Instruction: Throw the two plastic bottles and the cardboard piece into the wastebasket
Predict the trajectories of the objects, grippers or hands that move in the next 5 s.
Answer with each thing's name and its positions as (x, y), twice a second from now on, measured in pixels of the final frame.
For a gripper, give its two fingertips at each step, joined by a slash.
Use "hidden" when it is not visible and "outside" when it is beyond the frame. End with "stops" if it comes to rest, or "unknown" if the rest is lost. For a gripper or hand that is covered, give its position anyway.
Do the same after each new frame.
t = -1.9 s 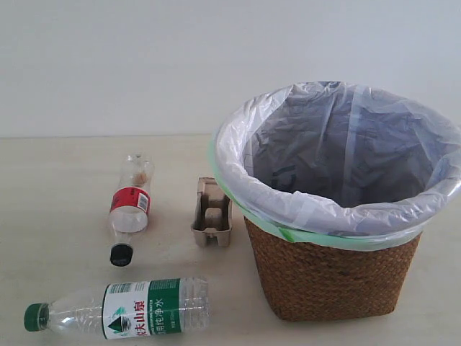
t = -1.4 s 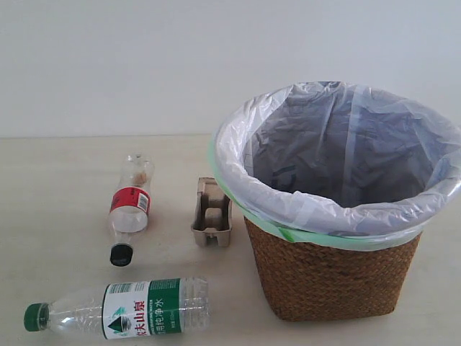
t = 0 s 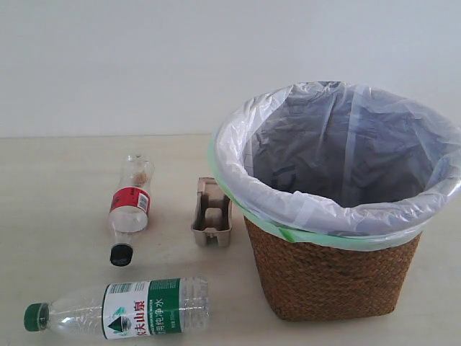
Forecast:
green-label plastic water bottle: (122, 309) (122, 309) (122, 309) (122, 309) (122, 309) (122, 309) (123, 311) (123, 314) (123, 318) (125, 323) (115, 303)
robot's left gripper: outside outside (20, 312)/(21, 315) (53, 332)/(52, 336) (86, 295)/(86, 299) (87, 265)/(89, 312) (93, 292)/(90, 341) (95, 285)/(93, 334) (103, 299)/outside (109, 317)/outside (48, 296)/(73, 333)

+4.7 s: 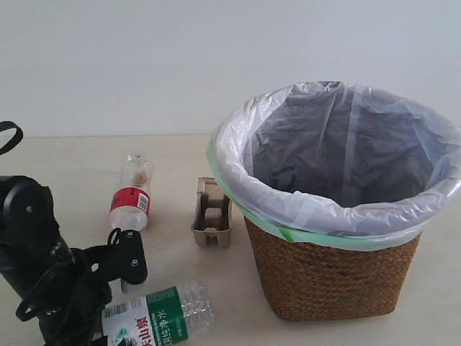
green-label plastic water bottle: (125, 326) hidden hidden (53, 153) (318, 153) (346, 196) (333, 199) (318, 202) (312, 202) stops
red-label plastic bottle: (130, 206) (130, 206) (130, 206) (130, 206) (130, 206) (130, 206) (130, 206) (130, 206) (130, 206) (130, 206) (108, 213)
robot's left gripper: (104, 331)/outside outside outside (53, 168)/(94, 160) (119, 62)/(189, 42) (30, 167)/(103, 186) (87, 170)/(150, 180) (90, 180)/(149, 186) (100, 201)/(156, 207) (109, 213)/(155, 213) (95, 215)/(130, 219)

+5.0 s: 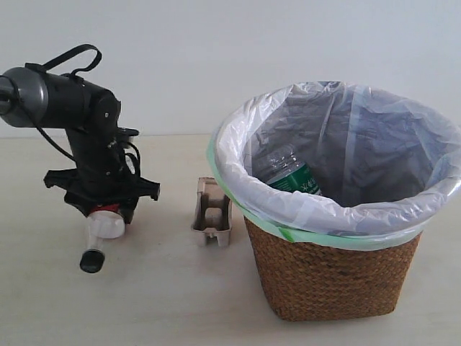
green-label plastic water bottle: (313, 200) (313, 200) (313, 200) (312, 199) (310, 197) (320, 198) stops
red-label plastic bottle: (108, 213) (1, 164) hidden hidden (264, 119) (278, 171) (282, 185) stops
robot's left gripper: (95, 215)/(130, 219) outside/(19, 169) outside (15, 211)/(56, 206) (176, 24)/outside (109, 103)/(164, 89) (119, 188)/(169, 187) (161, 189)/(209, 192) (175, 192)/(222, 196) (186, 193)/(233, 195) (189, 204)/(235, 207)

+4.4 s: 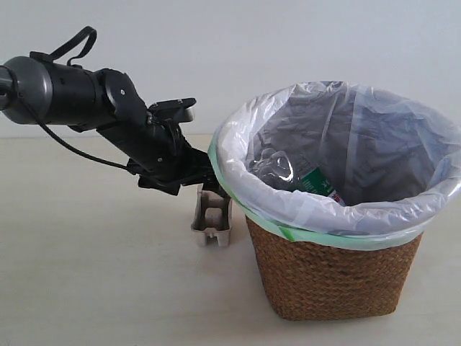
brown molded cardboard piece: (212, 212) (212, 212) (212, 212) (206, 210) (182, 209) (92, 217) (3, 225) hidden (200, 9) (326, 141) (376, 195)
robot's left gripper: (182, 193)/(229, 195) (189, 206)/(235, 208) (196, 203)/(243, 208) (192, 217)/(237, 224) (192, 214)/(211, 216) (136, 209)/(156, 213) outside outside outside (101, 86)/(173, 82) outside

